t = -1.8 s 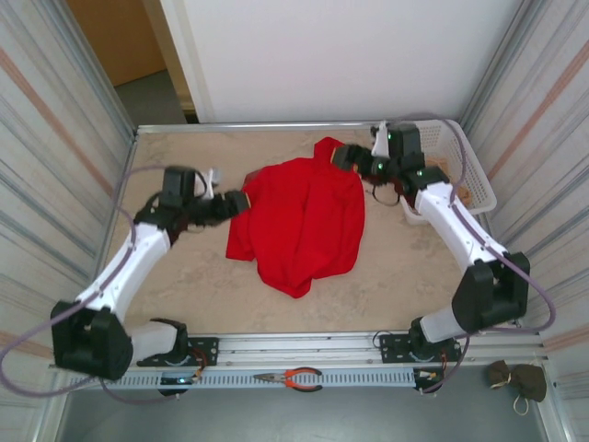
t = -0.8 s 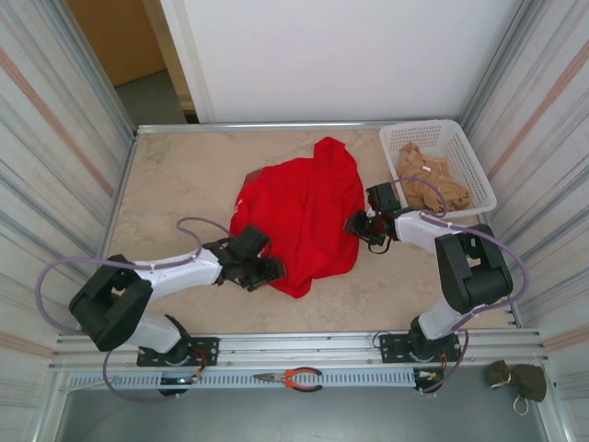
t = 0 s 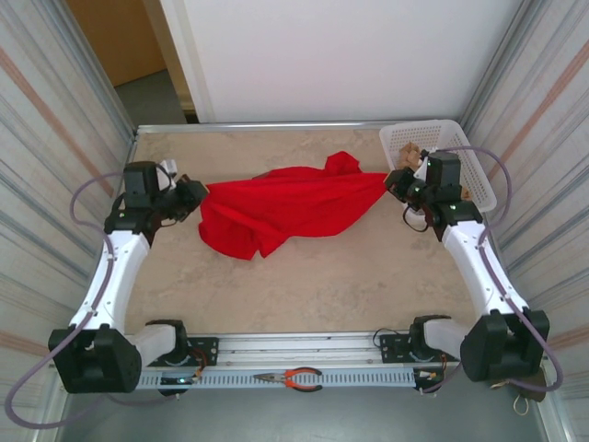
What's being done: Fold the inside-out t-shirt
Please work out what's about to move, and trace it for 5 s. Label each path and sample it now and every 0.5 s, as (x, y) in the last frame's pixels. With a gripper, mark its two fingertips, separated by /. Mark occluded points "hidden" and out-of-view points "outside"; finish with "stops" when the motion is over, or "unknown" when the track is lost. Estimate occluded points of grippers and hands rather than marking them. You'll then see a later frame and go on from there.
red t-shirt: (285, 205) (293, 195) (294, 215) (295, 220) (295, 223) (295, 223) (292, 223) (277, 226) (271, 227) stops
robot's left gripper: (209, 191)/(209, 191) (199, 116)/(199, 116) (206, 136)/(206, 136) (192, 166)/(202, 152) (285, 209)/(303, 207) (341, 220)/(359, 231) (348, 225)/(348, 225) (315, 204)/(315, 204) (310, 214)/(310, 214) (295, 204)/(295, 204) (281, 223)/(297, 221)
robot's right gripper: (388, 178)/(389, 178) (405, 147)/(405, 147) (383, 157)/(383, 157) (331, 156)/(350, 165) (381, 216)/(402, 230) (395, 219)/(419, 238) (386, 230)/(405, 247) (341, 228)/(363, 238) (315, 228)/(332, 232) (328, 211)/(328, 211) (331, 209)/(331, 209)

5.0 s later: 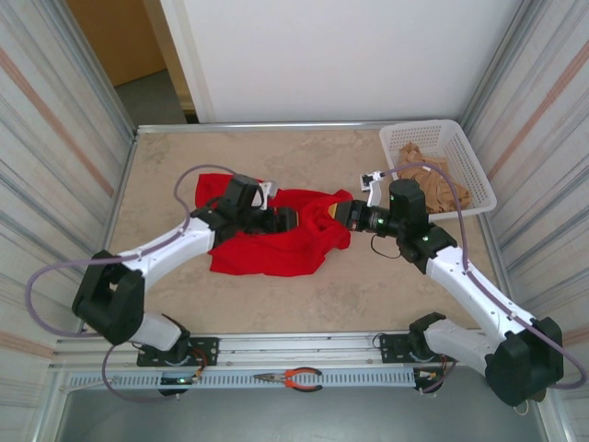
robot's left gripper: (281, 223)/(297, 221) (301, 218)/(317, 217) (323, 219)/(323, 219) (308, 205)/(308, 205) (305, 208)/(305, 208) (302, 207)/(302, 207) (291, 214)/(299, 211) (285, 202)/(298, 203) (302, 207)/(316, 213) (302, 218)/(303, 218) (297, 212)/(297, 212)
robot's right gripper: (331, 209)/(331, 209) (329, 208)/(330, 208) (341, 198)/(341, 198) (337, 205)/(349, 212) (320, 200)/(332, 202) (319, 207)/(319, 207) (324, 199)/(324, 199) (331, 198)/(331, 198) (329, 201)/(329, 201) (333, 238)/(333, 238) (330, 240)/(344, 240)

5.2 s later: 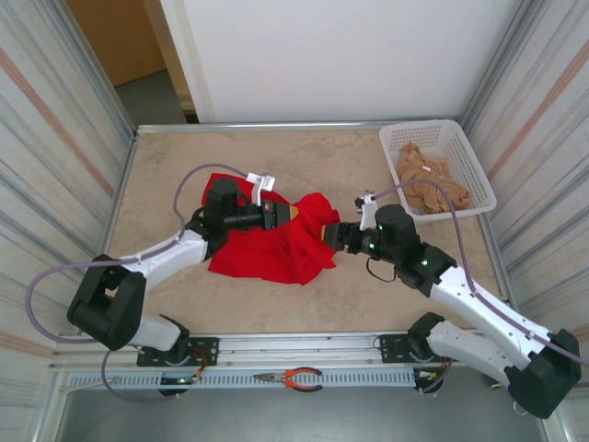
robot's left gripper: (297, 212)/(297, 212) (300, 214)/(300, 214) (283, 195)/(292, 196) (298, 232)/(308, 237) (303, 245)/(317, 253) (312, 238)/(313, 238) (290, 241)/(290, 241) (292, 242)/(292, 242) (292, 243)/(293, 243) (298, 247)/(307, 254) (293, 245)/(305, 253)
robot's right gripper: (324, 229)/(338, 227) (322, 223)/(322, 223) (328, 207)/(328, 207) (330, 200)/(330, 200) (332, 197)/(332, 197) (339, 195)/(339, 195) (341, 217)/(352, 223) (308, 219)/(327, 219) (320, 222)/(320, 222) (353, 205)/(353, 205) (374, 222)/(374, 222)

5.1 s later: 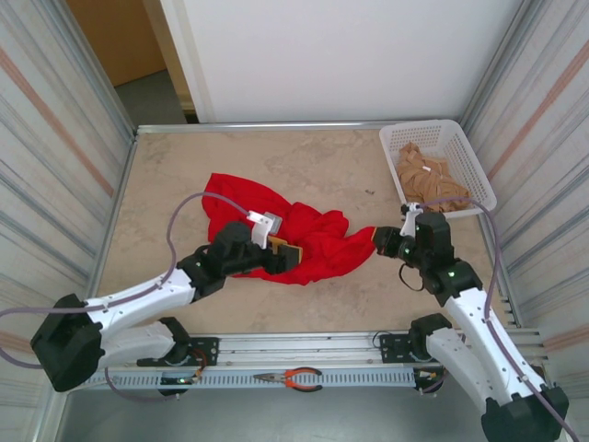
red t-shirt: (278, 236) (276, 237) (279, 239) (286, 241) (292, 242) (294, 240) (296, 239) (297, 217) (292, 231) (291, 246) (291, 247)
robot's left gripper: (287, 244)/(301, 252) (251, 243)/(269, 243) (227, 246)/(246, 242) (197, 248)/(213, 236) (218, 240)/(232, 232) (219, 244)/(235, 237) (230, 221)/(230, 221) (195, 149)/(195, 149) (210, 191)/(213, 189) (219, 233)/(230, 225) (214, 250)/(228, 244)
robot's right gripper: (375, 231)/(376, 231) (359, 262)/(374, 265) (338, 282)/(357, 283) (365, 250)/(366, 250) (384, 250)/(384, 251) (383, 251)/(383, 251) (384, 246)/(384, 246) (399, 203)/(399, 203) (385, 221)/(385, 221) (383, 229)/(383, 229) (383, 228)/(383, 228)

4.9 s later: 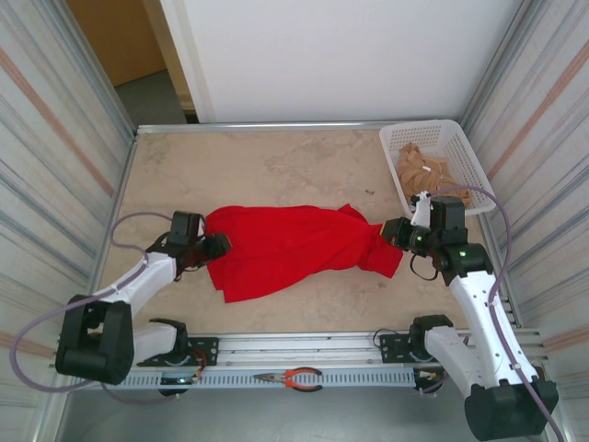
red t-shirt: (291, 247) (291, 247) (292, 247) (293, 247) (292, 247) (292, 248) (287, 243) (282, 236) (285, 237) stops
robot's left gripper: (214, 252)/(227, 245) (221, 241)/(234, 236) (223, 237)/(235, 232) (225, 235)/(237, 230) (226, 252)/(238, 248) (229, 250)/(238, 247) (230, 235)/(230, 235) (211, 177)/(211, 177) (216, 190)/(216, 190) (215, 199)/(215, 199) (215, 199)/(215, 199)
robot's right gripper: (383, 228)/(383, 228) (383, 228)/(383, 228) (383, 228)/(383, 228) (383, 228)/(383, 228) (383, 227)/(383, 227) (382, 225)/(382, 226) (383, 225)/(384, 225) (389, 221)/(389, 222) (382, 236)/(390, 240) (376, 242)/(390, 246) (357, 246)/(373, 249)

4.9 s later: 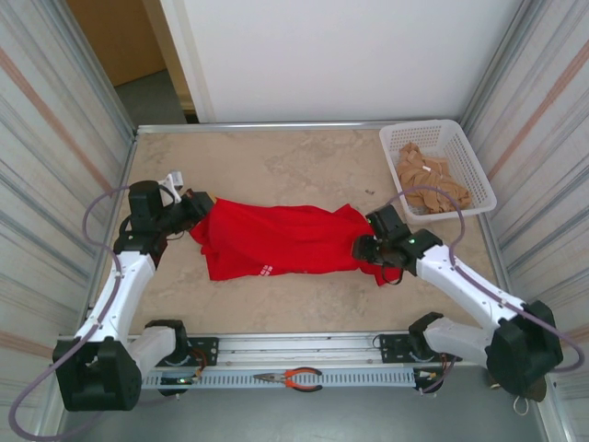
red t-shirt: (288, 240) (287, 231) (286, 220) (291, 220) (304, 236) (302, 237) (301, 236) (300, 236) (291, 232) (290, 231) (295, 233)
robot's left gripper: (215, 199)/(215, 199) (215, 199)/(215, 199) (195, 155)/(195, 155) (204, 156)/(204, 156) (213, 188)/(213, 188) (208, 186)/(208, 186) (204, 183)/(204, 183) (203, 182)/(203, 182) (202, 181)/(202, 181) (186, 165)/(186, 165) (216, 182)/(216, 182)
robot's right gripper: (358, 250)/(375, 253) (370, 238)/(370, 238) (410, 183)/(410, 183) (383, 218)/(383, 218) (392, 251)/(399, 254) (386, 243)/(403, 249) (382, 248)/(394, 253) (378, 252)/(390, 257) (386, 252)/(386, 252) (413, 208)/(413, 208) (405, 239)/(405, 239)

